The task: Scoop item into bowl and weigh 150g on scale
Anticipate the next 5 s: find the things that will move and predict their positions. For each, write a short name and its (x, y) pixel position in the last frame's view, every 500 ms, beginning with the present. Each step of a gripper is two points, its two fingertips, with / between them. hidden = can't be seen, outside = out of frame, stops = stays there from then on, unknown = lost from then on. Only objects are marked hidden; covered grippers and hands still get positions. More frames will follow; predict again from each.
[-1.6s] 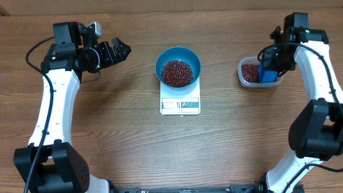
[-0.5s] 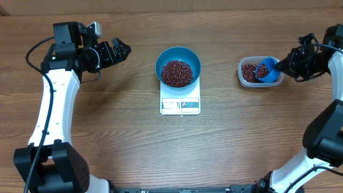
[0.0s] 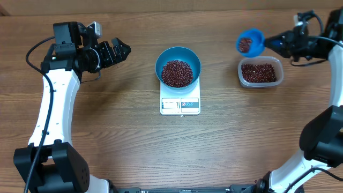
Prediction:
blue measuring scoop: (252, 43) (215, 51) (184, 57) (178, 54) (178, 54) (177, 54) (178, 55) (178, 55) (190, 51) (219, 42) (260, 57)
robot's right gripper: (261, 43)/(261, 43) (210, 45)/(210, 45) (185, 54)/(185, 54) (179, 55)/(179, 55) (180, 56)/(180, 56) (181, 55)/(181, 55) (181, 55)/(181, 55) (181, 55)/(181, 55) (183, 53)/(183, 53) (231, 40)/(231, 40) (268, 54)/(268, 54)

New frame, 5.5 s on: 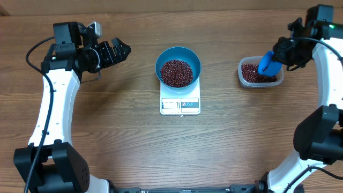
blue measuring scoop: (271, 63) (269, 66) (270, 64) (262, 60) (242, 43) (225, 26) (202, 33) (181, 45) (180, 58) (183, 66) (184, 68)
robot's right gripper: (273, 59)/(273, 59) (268, 59)/(268, 59) (263, 56)/(263, 56) (265, 54)/(265, 54) (240, 42)/(240, 42) (229, 25)/(229, 25) (206, 32)/(206, 32) (180, 48)/(180, 48) (179, 58)/(179, 58) (180, 60)/(180, 60) (179, 65)/(179, 65)

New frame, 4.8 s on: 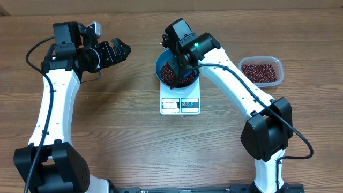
blue measuring scoop: (184, 69) (183, 68) (182, 67) (183, 64) (184, 62) (184, 60) (185, 53) stops
robot's right gripper: (181, 65)/(181, 65) (177, 66)/(177, 66) (183, 63)/(183, 63) (184, 60)/(184, 60) (187, 57)/(187, 57) (187, 56)/(187, 56) stops

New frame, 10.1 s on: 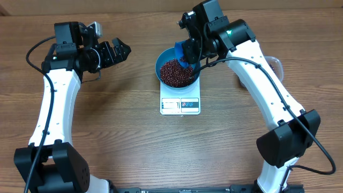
blue measuring scoop: (185, 54) (191, 51) (231, 50) (250, 54) (261, 58) (267, 61) (250, 57) (214, 50) (191, 55) (186, 61) (188, 65)
robot's right gripper: (187, 52)/(187, 52) (191, 49)/(191, 49) (238, 45)/(238, 45) (268, 55)/(268, 55) (269, 57)/(269, 57) (263, 53)/(263, 53) (254, 51)/(254, 51) (212, 45)/(212, 45) (193, 52)/(193, 52) (183, 56)/(183, 56) (181, 61)/(181, 61)

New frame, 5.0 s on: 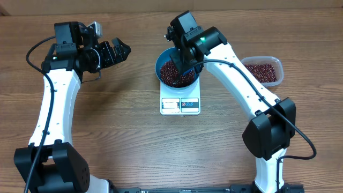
blue measuring scoop: (188, 65) (182, 69) (179, 70) (180, 67) (182, 62) (184, 64) (183, 68) (183, 68) (179, 72) (181, 67) (183, 62)
robot's right gripper: (181, 61)/(181, 61) (180, 65)/(180, 65) (177, 68)/(177, 68) (182, 62)/(182, 62) (185, 56)/(185, 56) (183, 61)/(183, 61) (181, 63)/(181, 63) (180, 64)/(180, 64) (176, 67)/(176, 67) (176, 67)/(176, 67) (187, 57)/(187, 57)

